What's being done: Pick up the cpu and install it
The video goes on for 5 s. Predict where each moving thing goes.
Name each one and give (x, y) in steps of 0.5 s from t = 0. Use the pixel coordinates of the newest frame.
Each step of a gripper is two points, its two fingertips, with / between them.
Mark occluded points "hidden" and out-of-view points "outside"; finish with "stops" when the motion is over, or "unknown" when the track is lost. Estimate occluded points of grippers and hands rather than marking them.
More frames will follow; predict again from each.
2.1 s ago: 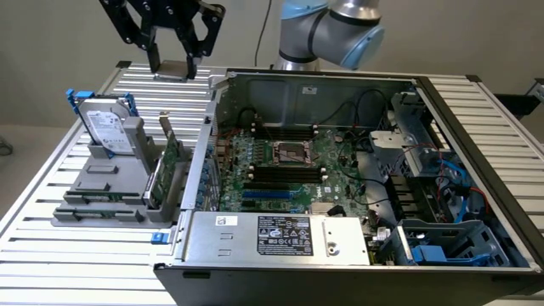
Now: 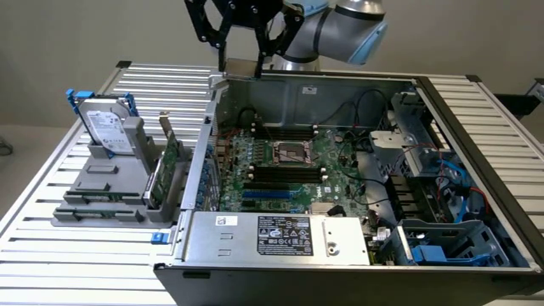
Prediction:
square silver CPU chip: (241, 69) (256, 72) (272, 75) (286, 78) (296, 80) (298, 81) stops
gripper: (258, 75)/(227, 70) (273, 78)/(243, 72) (287, 81)/(258, 76) (301, 83)/(273, 78) (310, 85)/(283, 80) (311, 85)/(285, 81) (311, 85)/(286, 81) (311, 86)/(286, 82) (312, 87)/(287, 83) stops

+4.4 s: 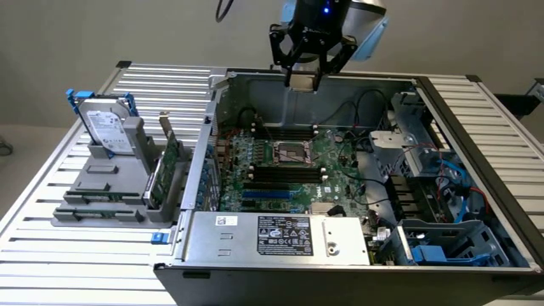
square silver CPU chip: (301, 83) (301, 84) (301, 84) (301, 85) (301, 86) (302, 86) (302, 87) (303, 87) (303, 90) (303, 93) (303, 96)
gripper: (313, 88)/(289, 84) (313, 89)/(289, 86) (313, 89)/(289, 86) (313, 89)/(289, 86) (313, 89)/(289, 86) (313, 89)/(289, 86) (313, 90)/(290, 86) (314, 92)/(290, 87) (314, 95)/(291, 89) (314, 99)/(292, 91) (314, 103)/(293, 94)

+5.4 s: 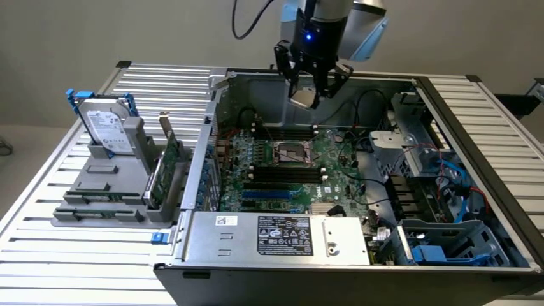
square silver CPU chip: (303, 99) (303, 102) (303, 105) (303, 108) (303, 110) (303, 110) (302, 110) (300, 110) stops
gripper: (314, 106)/(294, 96) (314, 109)/(295, 99) (314, 113)/(296, 101) (314, 116)/(297, 103) (314, 117)/(299, 104) (313, 118)/(300, 104) (311, 118)/(299, 104) (308, 118)/(297, 103) (304, 119)/(294, 103) stops

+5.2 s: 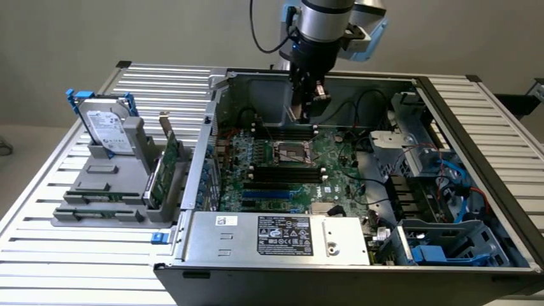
square silver CPU chip: (297, 113) (297, 114) (297, 115) (297, 115) (297, 117) (295, 120) (294, 124) (294, 128) (293, 132) (292, 136) (292, 138)
gripper: (304, 122)/(297, 106) (304, 123)/(298, 108) (304, 124)/(299, 108) (303, 125)/(300, 109) (300, 126)/(298, 110) (297, 129)/(295, 113) (295, 132)/(295, 117) (294, 136)/(294, 120) (294, 142)/(294, 126) (294, 144)/(294, 128) (293, 146)/(293, 130)

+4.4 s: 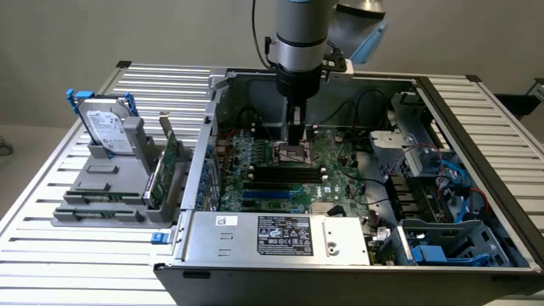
square silver CPU chip: (292, 135) (292, 137) (292, 140) (292, 142) (292, 144) (293, 145) stops
gripper: (294, 143)/(294, 127) (294, 146)/(293, 130) (293, 148)/(293, 132) (293, 150)/(293, 134) (294, 151)/(293, 135) (294, 153)/(294, 137) stops

